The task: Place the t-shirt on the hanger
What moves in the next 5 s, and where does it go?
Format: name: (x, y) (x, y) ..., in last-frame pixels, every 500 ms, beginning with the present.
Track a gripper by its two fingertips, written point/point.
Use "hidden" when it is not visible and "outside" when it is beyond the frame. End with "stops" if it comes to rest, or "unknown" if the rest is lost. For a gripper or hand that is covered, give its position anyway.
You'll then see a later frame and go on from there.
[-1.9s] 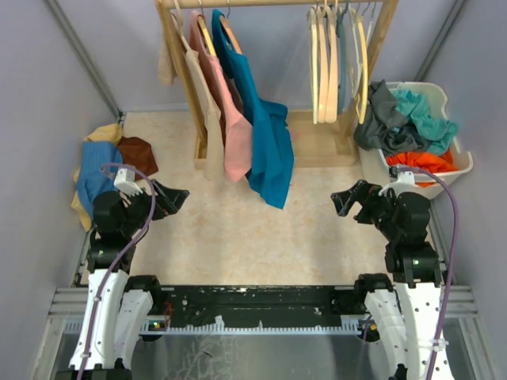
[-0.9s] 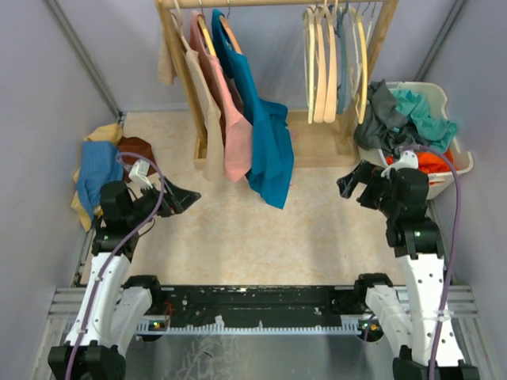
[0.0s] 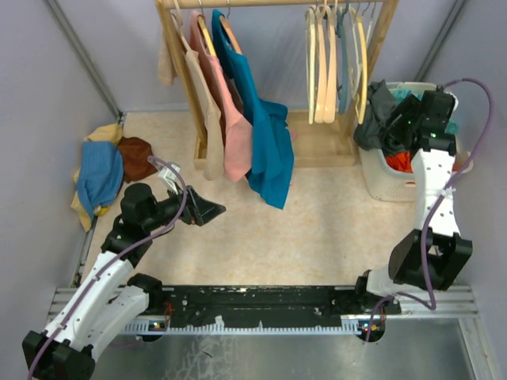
dark grey t-shirt: (387, 123) (387, 123) (391, 118) (396, 126) (390, 146) (337, 182) (315, 218) (288, 229) (241, 237) (233, 239) (230, 240)
robot's left gripper: (211, 202)/(225, 207) (208, 199)/(223, 204) (202, 193)/(219, 200) (196, 188)/(213, 196) (191, 192)/(209, 200) (191, 192)/(208, 201) (193, 194)/(210, 202) (184, 194)/(204, 201) (158, 188)/(180, 198) (172, 196)/(193, 204) (204, 213)/(221, 218)
robot's right gripper: (385, 121)/(400, 135) (385, 124)/(389, 128) (403, 104)/(403, 104) (423, 86)/(423, 86) (417, 83)/(417, 83) (364, 110)/(364, 110) (317, 176)/(317, 176) (244, 206)/(244, 206) (189, 209)/(195, 208) (232, 245)/(249, 239) (278, 259)/(293, 258)

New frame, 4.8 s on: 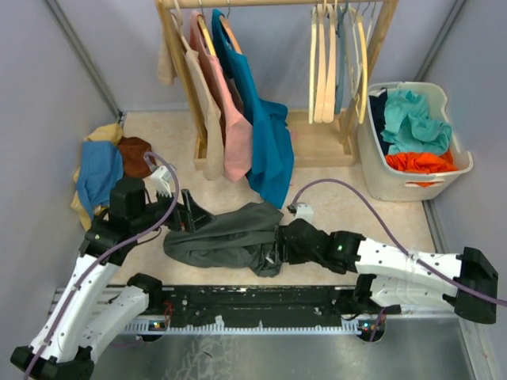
robot's left gripper: (197, 213)/(216, 217) (217, 217)/(237, 224) (223, 218)/(245, 223) (224, 222)/(247, 227) (226, 234)/(248, 241) (236, 238)/(237, 238) (231, 234)/(231, 234) (208, 226)/(223, 228) (216, 227)/(235, 230) (239, 236)/(258, 243) (247, 239)/(265, 245)
robot's right gripper: (271, 254)/(286, 253) (279, 260)/(292, 260) (280, 254)/(280, 254) (280, 245)/(291, 244) (275, 258)/(290, 257) (285, 255)/(285, 255) (293, 215)/(293, 215) (281, 199)/(281, 199) (266, 204)/(266, 204) (260, 190)/(260, 190) (259, 189)/(259, 189)

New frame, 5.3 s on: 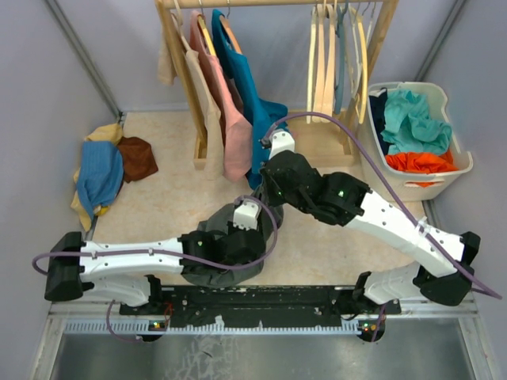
dark grey t-shirt: (234, 244) (237, 234) (253, 205) (256, 220) (259, 235) (261, 249) (261, 247) (261, 231) (263, 191) (265, 225) (265, 245)
robot's left gripper: (256, 239)/(256, 239) (233, 216)/(233, 216) (208, 183)/(208, 183) (204, 176)/(204, 176) (224, 247)/(224, 247) (232, 262)/(237, 264) (241, 265)/(245, 267) (232, 210)/(232, 210) (215, 131)/(215, 131) (239, 236)/(239, 236) (233, 277)/(238, 279)
robot's right gripper: (262, 188)/(262, 188) (282, 187)/(282, 187) (303, 155)/(303, 155) (292, 156)/(292, 156) (293, 235)/(293, 235) (296, 248)/(296, 248) (294, 240)/(294, 240) (299, 189)/(299, 189) (306, 112)/(306, 112) (298, 222)/(298, 222) (297, 250)/(297, 250)

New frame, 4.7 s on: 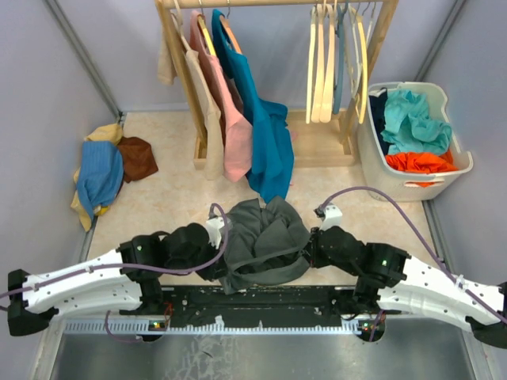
dark grey t-shirt: (265, 245) (265, 245) (265, 245) (265, 245) (272, 239) (275, 234) (271, 237) (268, 241) stops
robot's left gripper: (231, 272)/(231, 272) (239, 276)/(244, 279) (241, 285)/(249, 290) (244, 282)/(254, 289) (252, 264)/(252, 264) (249, 209)/(249, 209) (224, 226)/(224, 226) (226, 228)/(236, 231) (255, 154)/(271, 160) (284, 98)/(309, 103) (285, 78)/(311, 80)
robot's right gripper: (301, 251)/(301, 251) (295, 250)/(295, 250) (292, 241)/(292, 241) (296, 241)/(296, 241) (312, 232)/(312, 232) (328, 209)/(328, 209) (300, 236)/(300, 236) (299, 229)/(299, 229) stops

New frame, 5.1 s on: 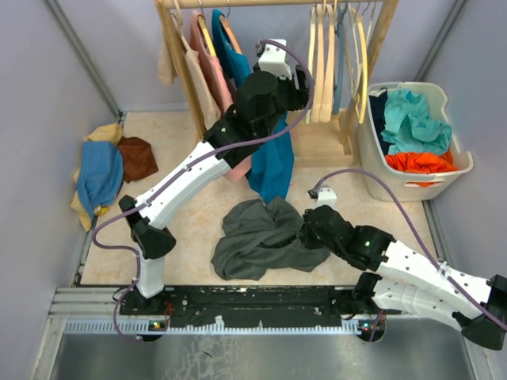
thin cream hanger with metal hook: (311, 63) (308, 63) (304, 63) (300, 62) (294, 61) (288, 59) (275, 61) (260, 92) (229, 126) (203, 148) (193, 160)
wide peach hanger: (319, 62) (318, 62) (315, 61) (311, 61) (312, 62) (314, 62) (316, 62) (314, 62) (286, 63) (250, 66) (228, 68)
robot's left gripper: (287, 78)/(313, 80) (284, 78)/(310, 79) (288, 72)/(304, 73) (294, 69)/(299, 70) (291, 68)/(295, 69) (287, 59)/(291, 59) (261, 73)/(265, 73) (243, 112)/(246, 113) (194, 154)/(197, 156) (185, 200)/(188, 202) (180, 212)/(182, 214)

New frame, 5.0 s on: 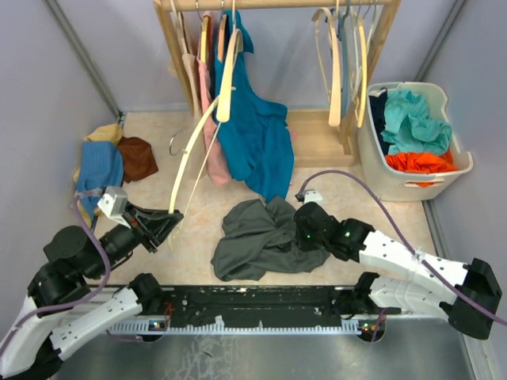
thin cream hanger with metal hook: (194, 160) (223, 153) (229, 141) (217, 139) (216, 137) (214, 137) (219, 139) (234, 136) (238, 134) (229, 134) (225, 136)
wide peach hanger: (229, 68) (256, 67) (258, 65) (251, 66) (246, 65) (244, 65) (248, 65) (261, 61) (266, 60) (261, 64) (257, 65)
robot's left gripper: (181, 211)/(183, 213) (210, 195)/(212, 197) (216, 179)/(219, 180) (204, 173)/(207, 174) (202, 172)/(205, 173) (202, 173)/(205, 174) (208, 175)/(211, 176) (230, 169)/(233, 170) (228, 161)/(231, 163) (218, 161)/(221, 163) (214, 163)/(217, 165)

